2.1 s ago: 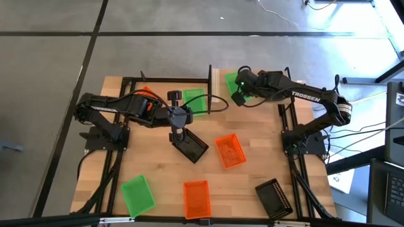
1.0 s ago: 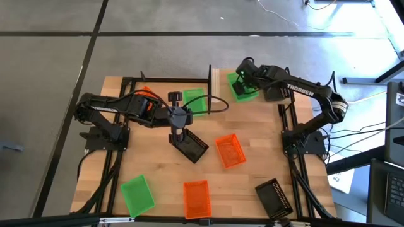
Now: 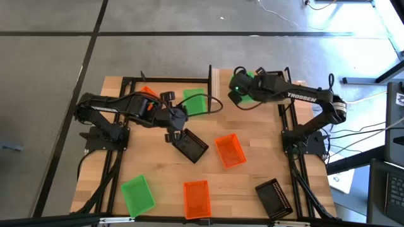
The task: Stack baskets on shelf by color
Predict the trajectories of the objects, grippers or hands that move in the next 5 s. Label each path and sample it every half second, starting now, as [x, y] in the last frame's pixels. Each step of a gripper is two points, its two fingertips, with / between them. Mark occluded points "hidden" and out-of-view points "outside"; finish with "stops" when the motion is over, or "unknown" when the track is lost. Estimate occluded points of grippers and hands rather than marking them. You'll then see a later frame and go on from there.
orange plastic basket: [148, 101] [148, 101] [148, 101] [148, 101] [148, 101] [148, 101] [147, 100] [148, 100] [150, 100] [164, 97] [191, 89]
robot's left gripper: [183, 116]/[183, 116] [167, 111]/[167, 111] [152, 107]/[152, 107] [153, 109]/[155, 111] [157, 108]/[158, 110] [156, 107]/[158, 108] [156, 105]/[158, 107] [157, 107]/[159, 108] [159, 111]/[159, 111] [164, 109]/[164, 109] [193, 104]/[193, 104]
robot's right gripper: [243, 81]/[243, 81] [239, 92]/[239, 92] [235, 124]/[235, 124] [235, 131]/[235, 131] [235, 131]/[235, 131] [235, 131]/[235, 131] [235, 132]/[235, 132] [236, 132]/[236, 132] [236, 132]/[236, 132] [236, 133]/[236, 133] [246, 131]/[246, 131]

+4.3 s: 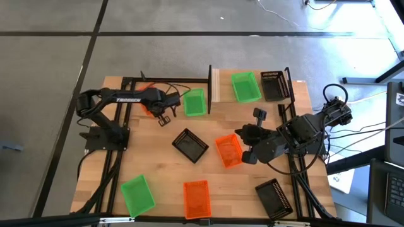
orange plastic basket: [153, 100] [180, 92] [207, 85] [218, 82] [218, 82] [219, 82] [219, 84] stops
robot's left gripper: [157, 111]/[157, 111] [181, 106]/[181, 106] [212, 100]/[212, 100] [223, 99]/[223, 99] [223, 99]/[223, 99] [221, 98]/[221, 98] [220, 97]/[221, 97] [221, 97]/[221, 99] [218, 100]/[219, 103] [200, 132]/[200, 135] [190, 154]/[190, 157]
robot's right gripper: [236, 132]/[236, 132] [242, 134]/[242, 134] [246, 131]/[246, 131] [249, 129]/[249, 129] [249, 127]/[249, 127] [251, 121]/[251, 121] [251, 121]/[251, 121] [251, 121]/[251, 121] [255, 138]/[255, 138] [261, 166]/[261, 166] [265, 189]/[265, 189]

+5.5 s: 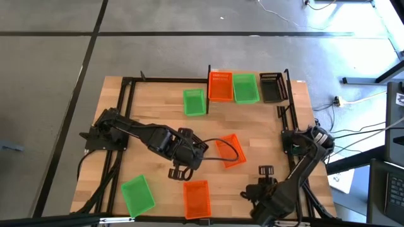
black plastic basket: [274, 199] [274, 199] [274, 199] [274, 199] [271, 199] [261, 195] [250, 175] [241, 142] [244, 106] [248, 90] [255, 82]
robot's left gripper: [190, 155]/[189, 158] [188, 154]/[187, 157] [188, 154]/[187, 157] [188, 154]/[187, 157] [188, 154]/[187, 157] [190, 151]/[189, 154] [190, 149]/[189, 152] [188, 146]/[187, 149] [191, 136]/[190, 138] [189, 112]/[189, 115] [189, 93]/[188, 96]
robot's right gripper: [263, 189]/[263, 184] [266, 183]/[266, 179] [266, 188]/[265, 184] [262, 185]/[261, 181] [264, 182]/[264, 181] [260, 173]/[260, 173] [252, 166]/[252, 166] [254, 128]/[254, 128] [258, 100]/[258, 100] [262, 86]/[262, 86] [269, 81]/[269, 81]

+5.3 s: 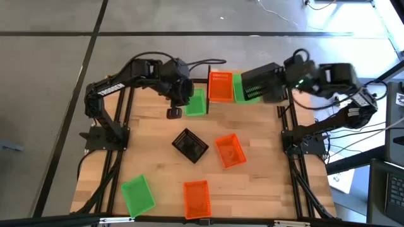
black plastic basket: [261, 81] [268, 83] [276, 84] stops
robot's left gripper: [190, 101]/[190, 103] [191, 101]/[191, 104] [195, 99]/[195, 102] [196, 98]/[196, 101] [197, 98]/[197, 101] [199, 97]/[199, 99] [199, 97]/[199, 99] [199, 97]/[199, 99] [199, 96]/[199, 99] [189, 108]/[189, 111] [192, 122]/[191, 124]
robot's right gripper: [277, 74]/[277, 74] [281, 69]/[281, 69] [287, 61]/[287, 61] [279, 61]/[279, 61] [287, 69]/[287, 69] [287, 71]/[287, 71] [284, 72]/[284, 72] [284, 73]/[284, 70] [287, 69]/[288, 65] [275, 89]/[276, 85] [274, 93]/[274, 89]

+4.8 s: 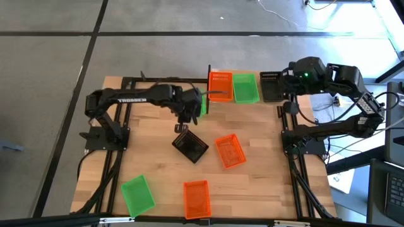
orange plastic basket: [221, 86] [221, 86] [221, 86] [221, 86] [220, 84] [221, 77] [221, 75] [221, 75] [221, 76] [221, 77] [221, 79]
robot's left gripper: [192, 118]/[191, 120] [192, 127]/[192, 128] [196, 132]/[195, 134] [197, 132]/[196, 135] [194, 120]/[194, 123] [192, 112]/[192, 114] [195, 117]/[195, 119] [214, 77]/[215, 80] [220, 76]/[221, 78] [221, 84]/[222, 87] [223, 90]/[223, 93]

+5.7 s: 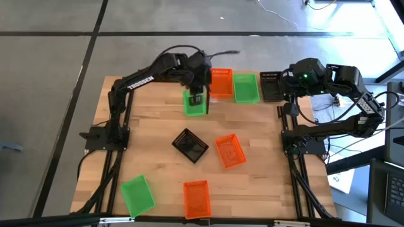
green plastic basket: [194, 102] [194, 102] [194, 102] [194, 102] [194, 102] [194, 102] [195, 104] [195, 105] [201, 96] [211, 80] [221, 64]
robot's left gripper: [203, 89]/[203, 91] [189, 107]/[189, 110] [187, 109]/[187, 111] [190, 113]/[190, 115] [192, 112]/[192, 114] [192, 113]/[192, 115] [192, 113]/[192, 116] [191, 118]/[191, 118] [192, 113]/[192, 113] [184, 102]/[184, 102] [209, 79]/[209, 79]

